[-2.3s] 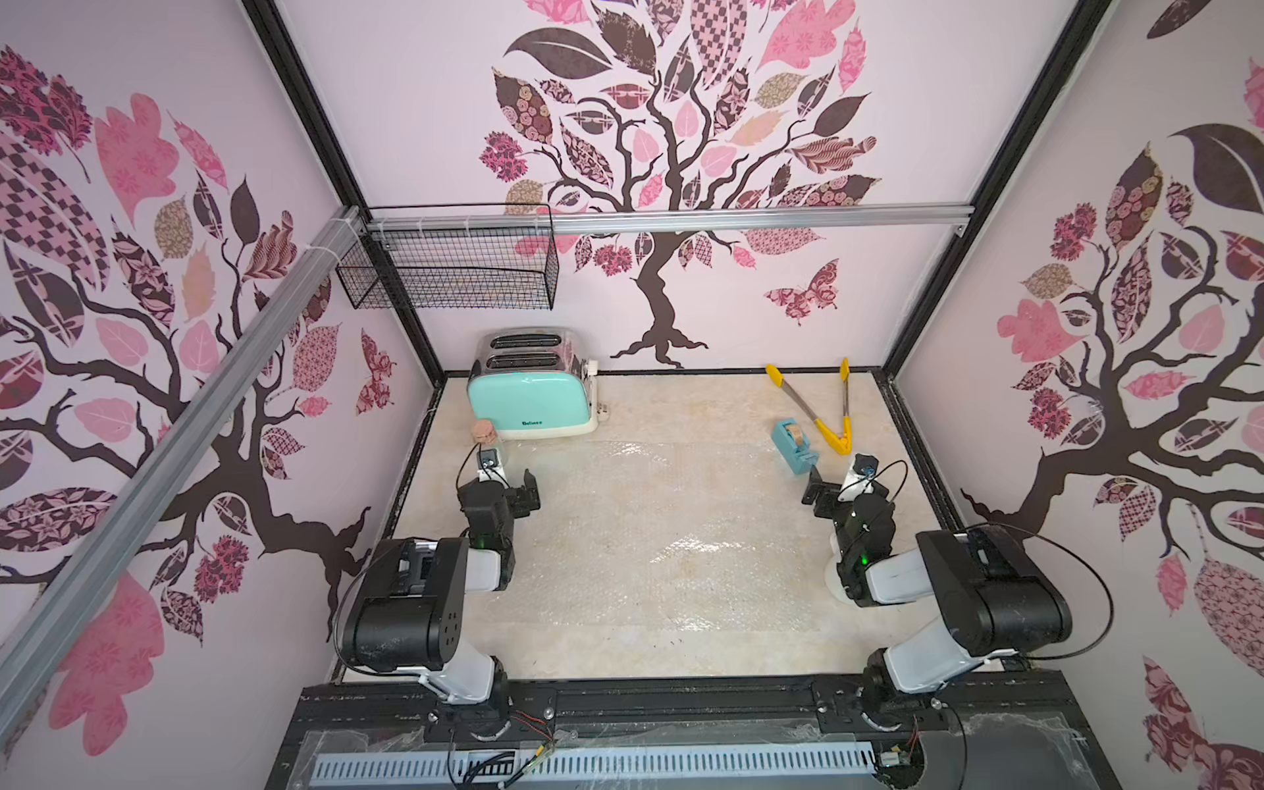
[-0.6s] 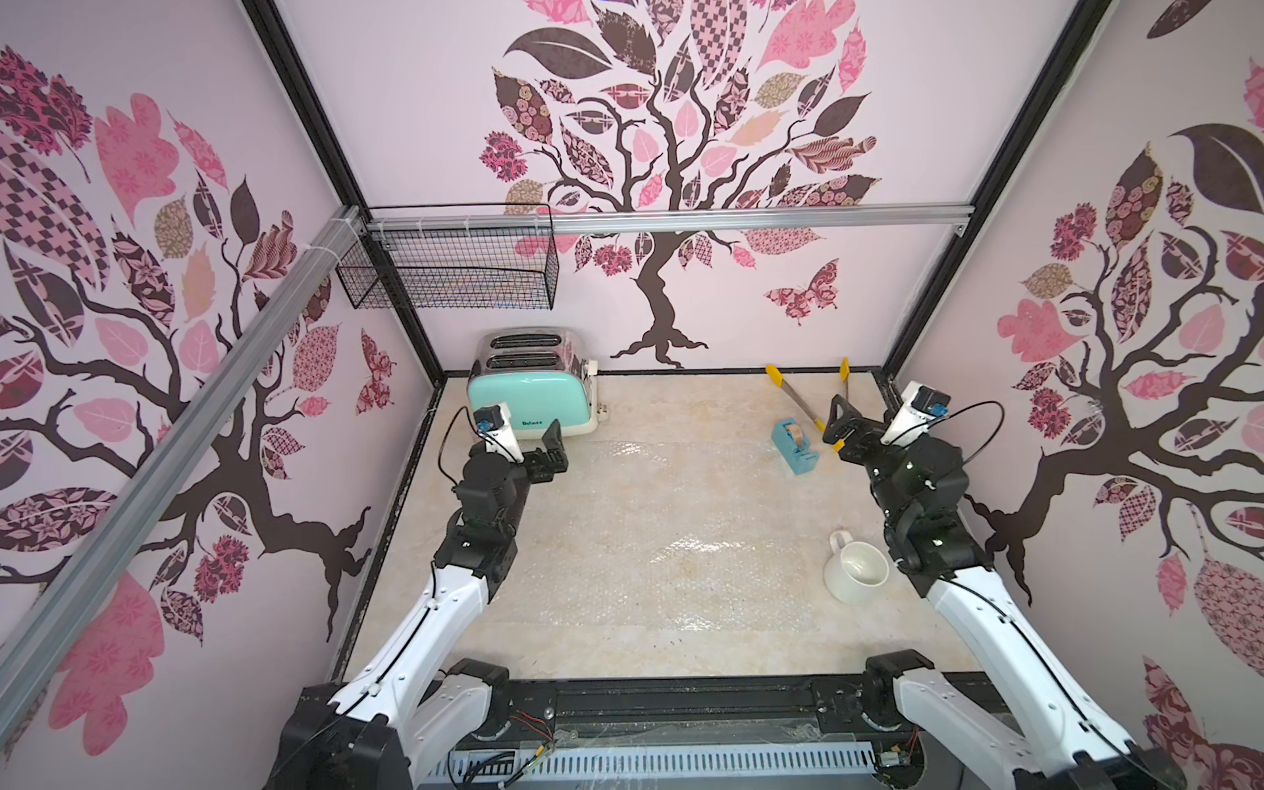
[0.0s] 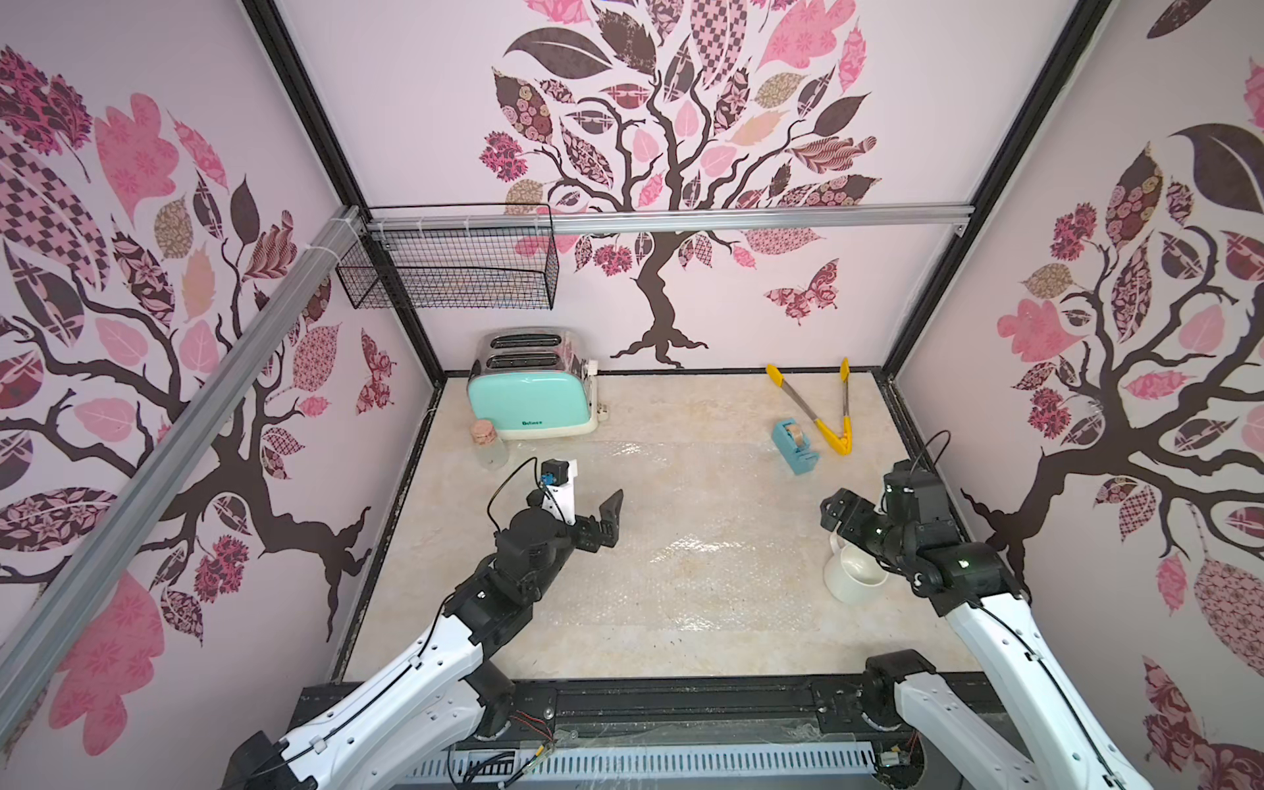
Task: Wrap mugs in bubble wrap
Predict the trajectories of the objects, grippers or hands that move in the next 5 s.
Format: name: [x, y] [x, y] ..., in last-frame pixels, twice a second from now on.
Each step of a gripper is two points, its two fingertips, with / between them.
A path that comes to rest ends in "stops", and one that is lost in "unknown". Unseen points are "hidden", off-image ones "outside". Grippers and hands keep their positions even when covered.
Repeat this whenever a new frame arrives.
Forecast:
white ceramic mug: [855, 569] [849, 573] [843, 575] hidden [656, 545] [642, 543] stops
robot's left gripper: [572, 483]/[621, 493] [552, 483]/[603, 484] [541, 483]/[594, 481] [520, 493]/[569, 480] [496, 509]/[538, 484] [493, 492]/[528, 468] [518, 468]/[546, 455] [512, 453]/[538, 444] [521, 462]/[544, 454] [550, 468]/[550, 468] [521, 455]/[548, 446]
robot's right gripper: [823, 504]/[865, 528] [818, 539]/[846, 555] [824, 556]/[828, 559] [699, 523]/[704, 523] [640, 551]/[644, 550] [616, 552]/[629, 547] [599, 547]/[645, 528] [641, 544]/[688, 525] [670, 563]/[718, 546] [676, 563]/[724, 547] [680, 568]/[727, 553]

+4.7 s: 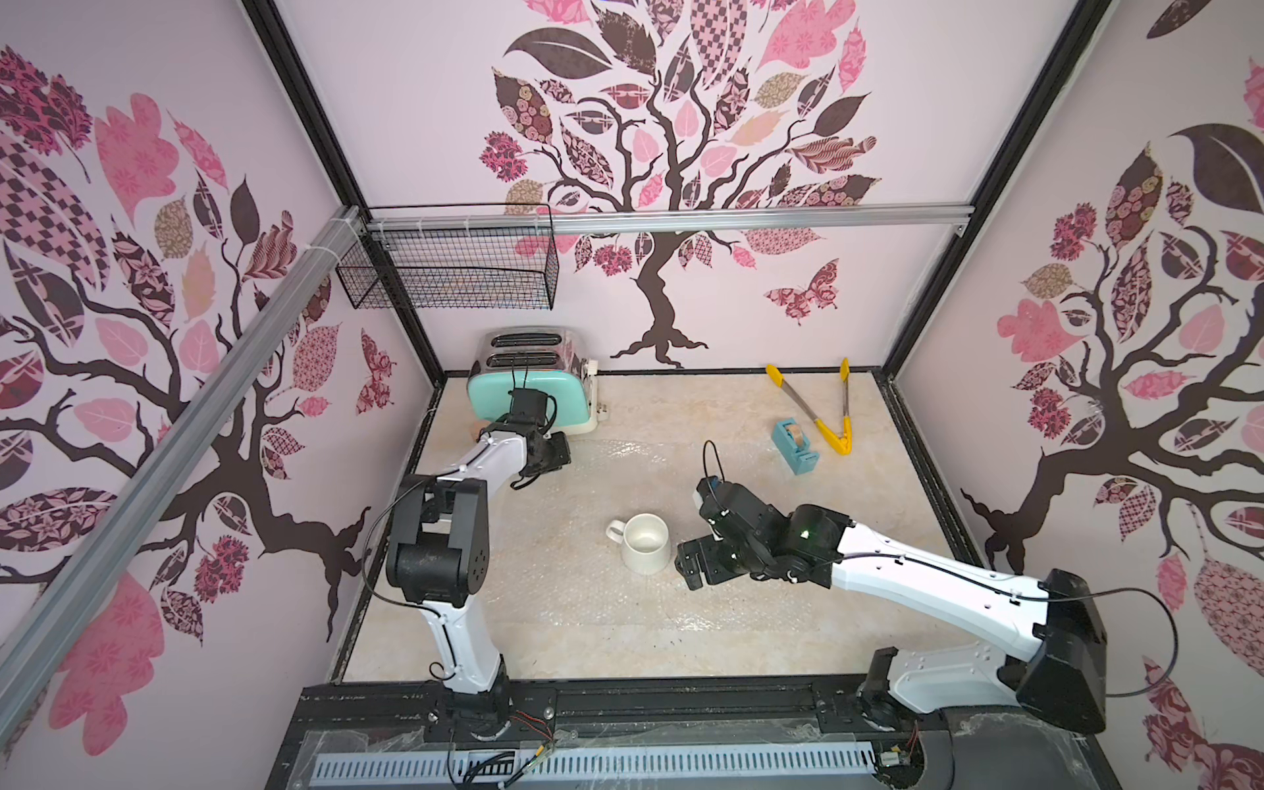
robot's left gripper: [553, 459]/[557, 458] [505, 465]/[542, 451] [509, 466]/[536, 455] [536, 461]/[537, 460] [595, 452]/[595, 451] [662, 544]/[663, 544] [656, 580]/[657, 580] [652, 598]/[653, 599] [650, 597]/[659, 601] [632, 539]/[660, 545] [620, 539]/[650, 547]
robot's right gripper: [677, 565]/[725, 549] [681, 569]/[728, 554] [680, 568]/[727, 553] [683, 575]/[730, 560] [697, 558]/[745, 551] [702, 522]/[748, 521] [687, 534]/[730, 534] [679, 568]/[713, 572] [676, 578]/[684, 580] [683, 585]/[684, 585] [684, 584]/[691, 586]

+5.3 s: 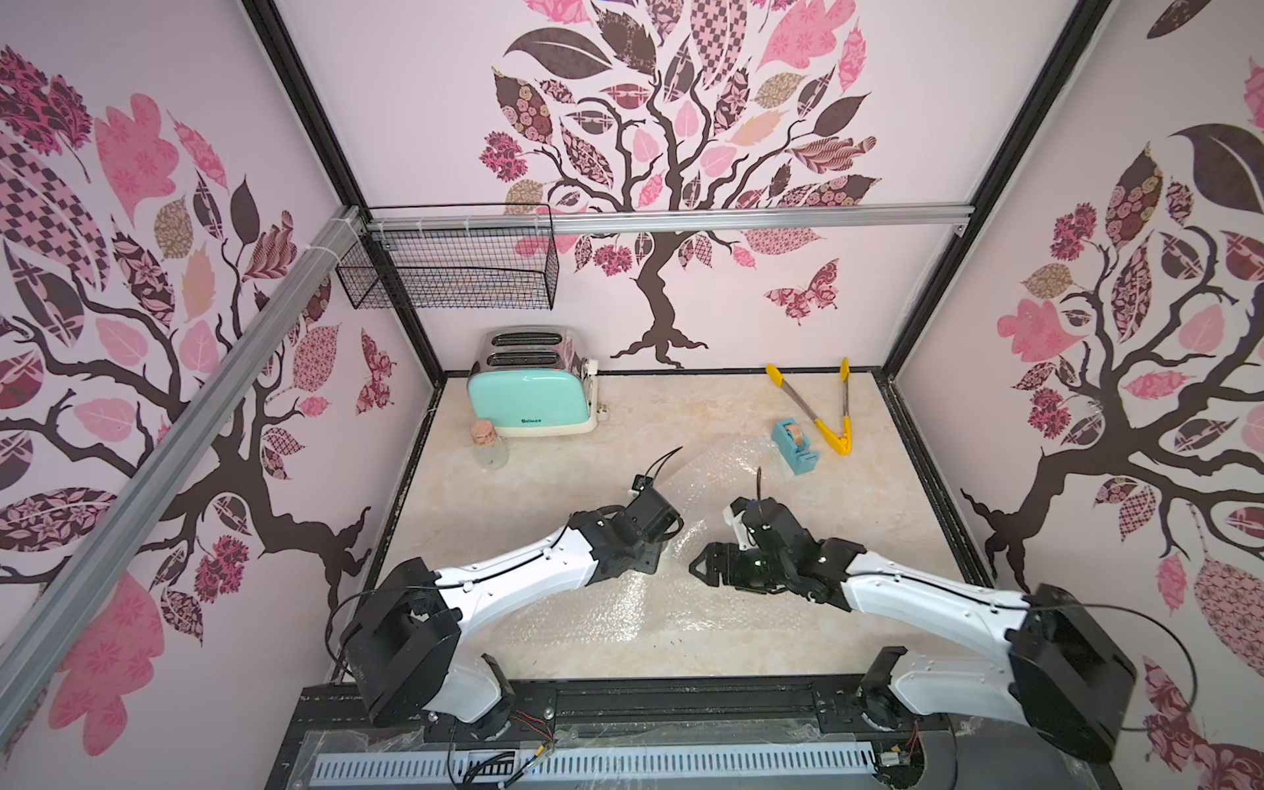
robot's right gripper: [690, 568]/[723, 575] [770, 575]/[819, 600] [788, 606]/[832, 633] [774, 598]/[775, 598] [717, 552]/[718, 553] [675, 522]/[676, 523] [656, 520]/[657, 521] [655, 520]/[655, 521] [652, 519]/[653, 520] [647, 487]/[664, 501] [676, 532]/[697, 534]

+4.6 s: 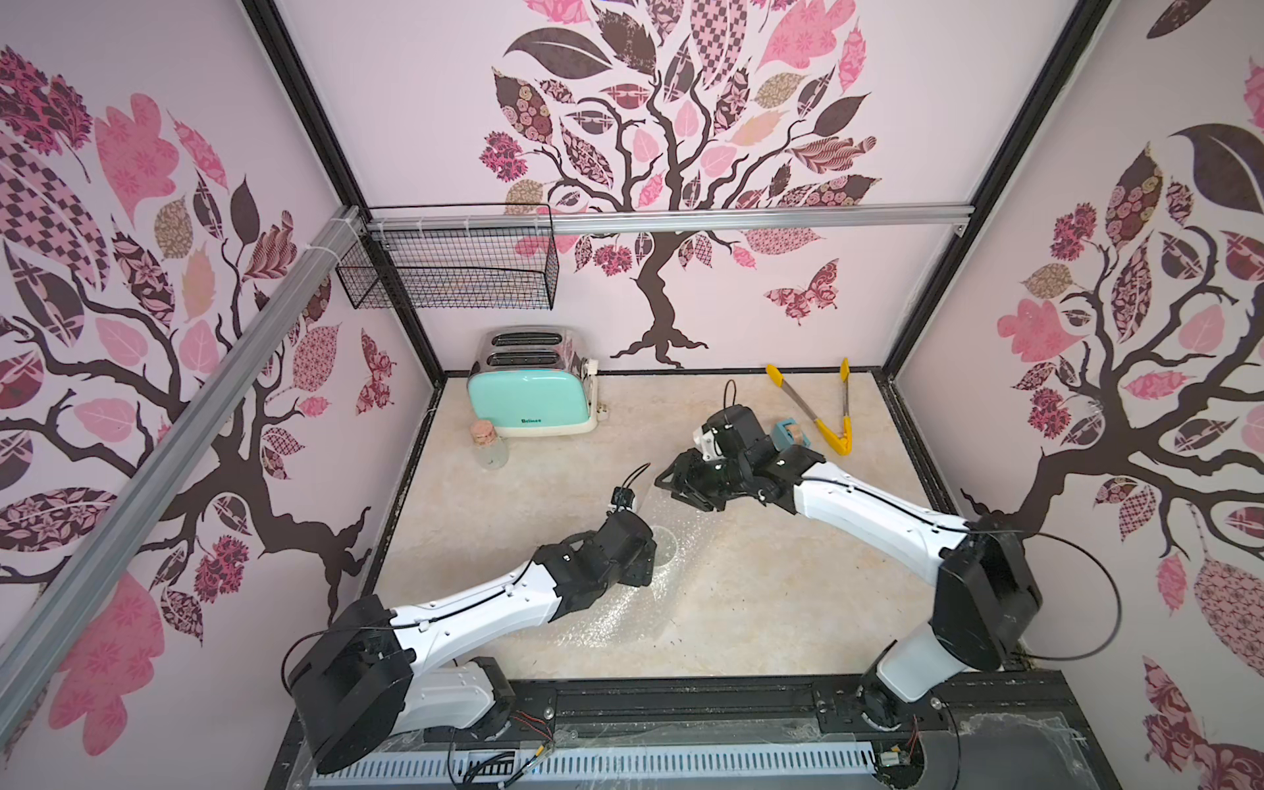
white ceramic mug: [648, 547] [648, 547] [650, 546] [652, 546] [654, 545] [665, 535] [668, 533] stops
clear bubble wrap sheet: [644, 551] [644, 551] [649, 544] [654, 537] [660, 529] [671, 514] [679, 512] [685, 512] [691, 512] [701, 509] [705, 508]
robot's left gripper: [612, 544]/[650, 552] [612, 545]/[650, 553] [611, 546]/[648, 553] [611, 546]/[648, 553] [604, 537]/[645, 543] [512, 567]/[551, 544] [542, 590]/[564, 565] [558, 566]/[559, 565] [628, 504]/[629, 504] [680, 493]/[681, 492] [682, 491]/[683, 491]
robot's right gripper: [656, 482]/[672, 494] [670, 544]/[691, 542] [657, 539]/[675, 529] [663, 538]/[672, 532] [683, 516]/[687, 513] [682, 510]/[698, 500] [681, 511]/[697, 501] [679, 513]/[695, 503] [677, 513]/[693, 504] [674, 509]/[692, 501] [678, 497]/[699, 494]

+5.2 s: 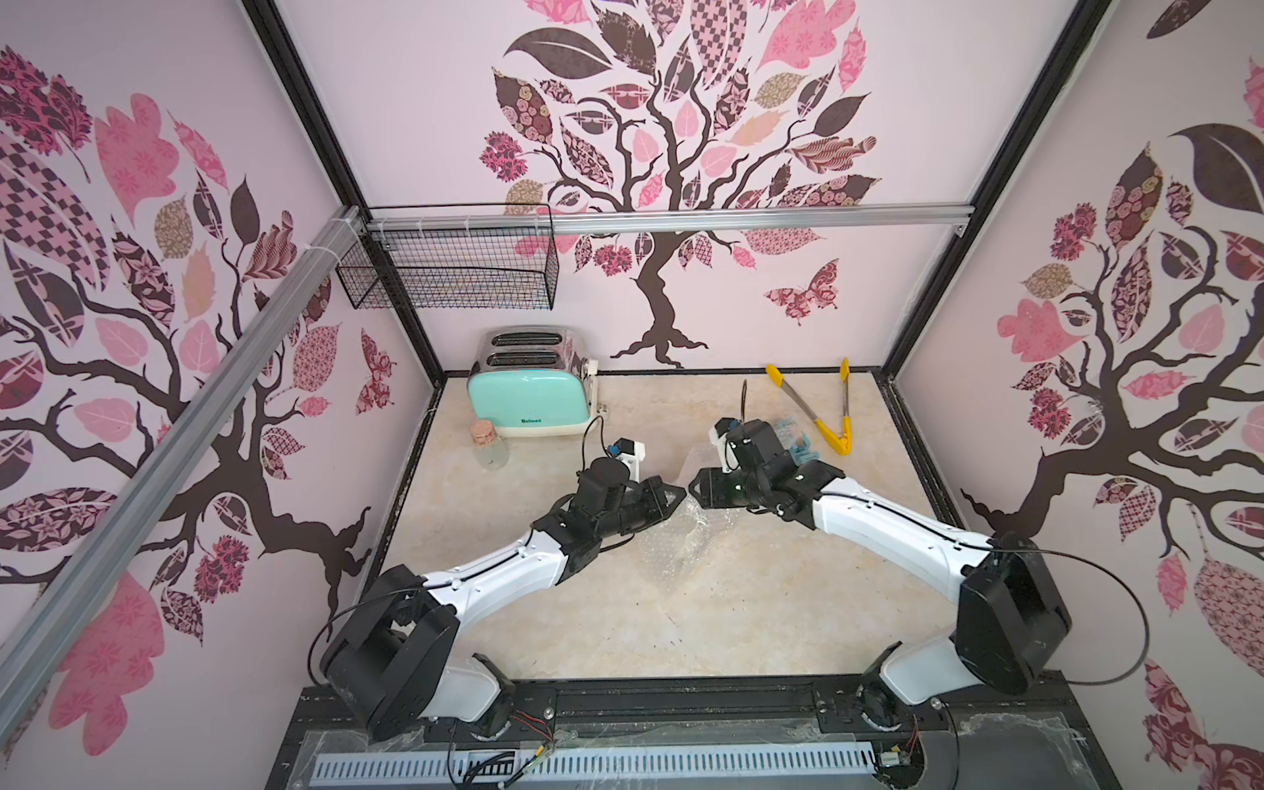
robot's left gripper: [684, 493]/[685, 493] [695, 501]/[696, 501] [694, 505]/[708, 498] [693, 510]/[717, 499] [700, 501]/[723, 487] [703, 496]/[725, 482] [703, 497]/[725, 482] [698, 491]/[725, 476] [664, 507]/[684, 504] [667, 513]/[684, 513] [693, 498]/[707, 498]
robot's right gripper: [689, 488]/[711, 487] [695, 486]/[713, 488] [691, 502]/[711, 504] [697, 503]/[718, 504] [716, 509]/[731, 512] [703, 522]/[716, 524] [697, 507]/[706, 508] [709, 502]/[710, 503] stops

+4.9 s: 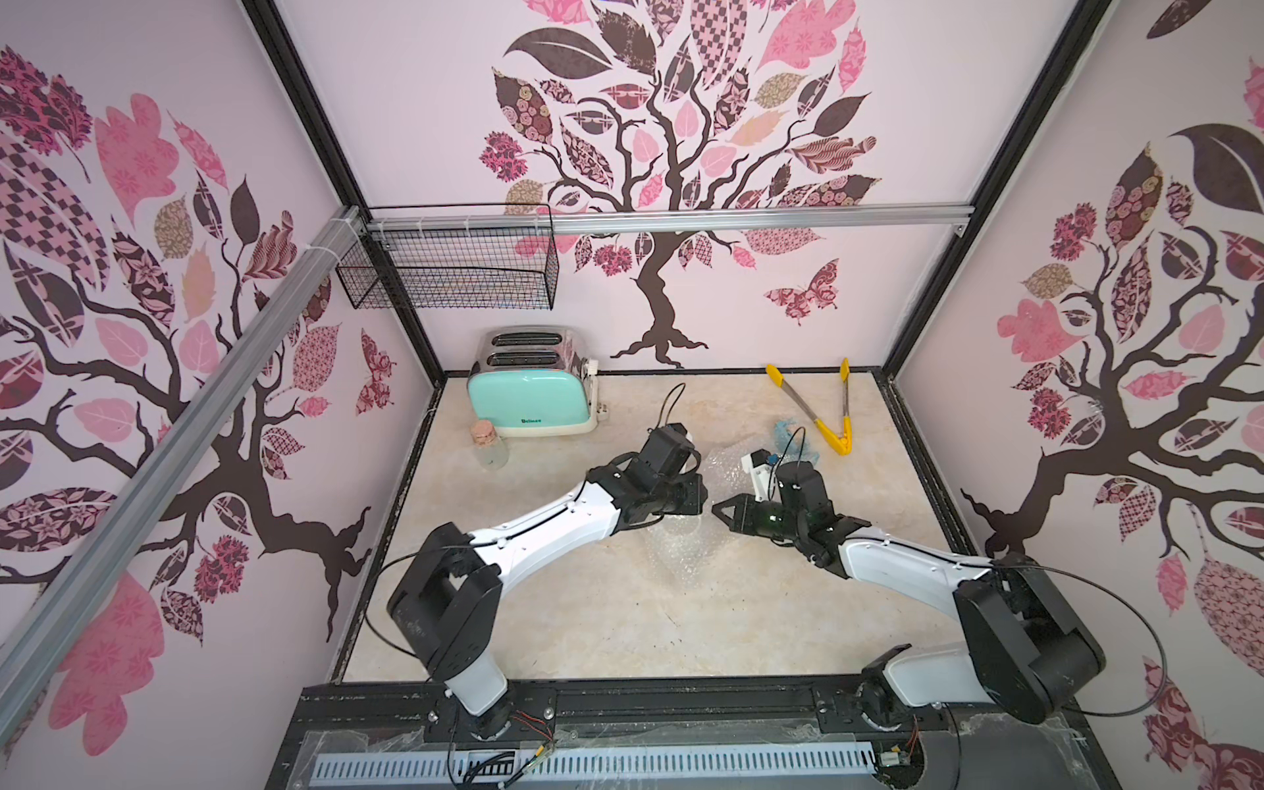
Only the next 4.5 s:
robot's left gripper: [691, 494]/[705, 494] [693, 506]/[706, 506] [693, 506]/[706, 506] [694, 507]/[707, 507] [694, 507]/[707, 507] [694, 506]/[708, 507] [690, 510]/[702, 510] [689, 504]/[707, 504] [640, 501]/[659, 499] [658, 534]/[678, 534]
robot's right gripper: [713, 509]/[714, 509] [717, 496]/[741, 503] [779, 461]/[804, 483] [769, 464]/[783, 482] [766, 456]/[767, 457] [731, 478]/[731, 479] [708, 514]/[708, 514] [703, 531]/[704, 531] stops

